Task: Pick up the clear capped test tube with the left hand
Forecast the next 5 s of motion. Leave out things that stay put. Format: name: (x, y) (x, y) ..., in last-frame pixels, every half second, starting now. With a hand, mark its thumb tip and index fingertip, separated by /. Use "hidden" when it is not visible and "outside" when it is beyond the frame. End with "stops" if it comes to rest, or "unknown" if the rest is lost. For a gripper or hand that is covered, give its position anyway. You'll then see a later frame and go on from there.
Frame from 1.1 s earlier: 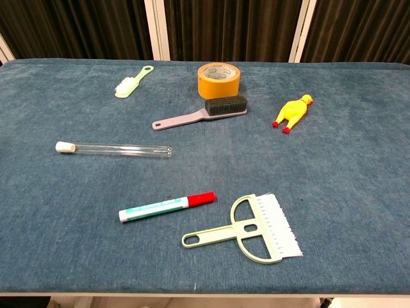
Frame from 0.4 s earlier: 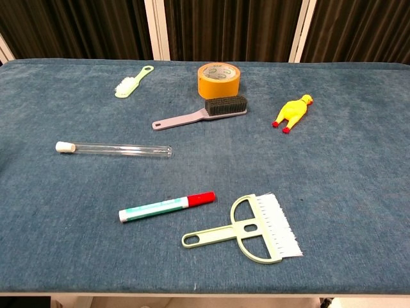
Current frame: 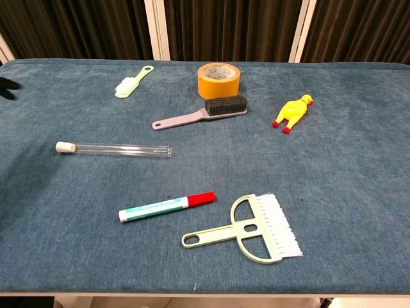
clear test tube with white cap: (114, 150) (114, 150) (114, 150) (114, 150) (114, 148) (112, 148) (112, 147) (111, 146) (106, 140) (103, 103) (96, 68)
left robot hand: (0, 138)/(15, 98) (63, 161)/(78, 125) (93, 164)/(100, 141) (113, 162)/(115, 144) (120, 151)/(118, 142) (118, 151)/(115, 144) (119, 152)/(115, 145) (118, 151)/(114, 145) (114, 144)/(108, 139) (111, 110)/(106, 104) (105, 77)/(101, 70)

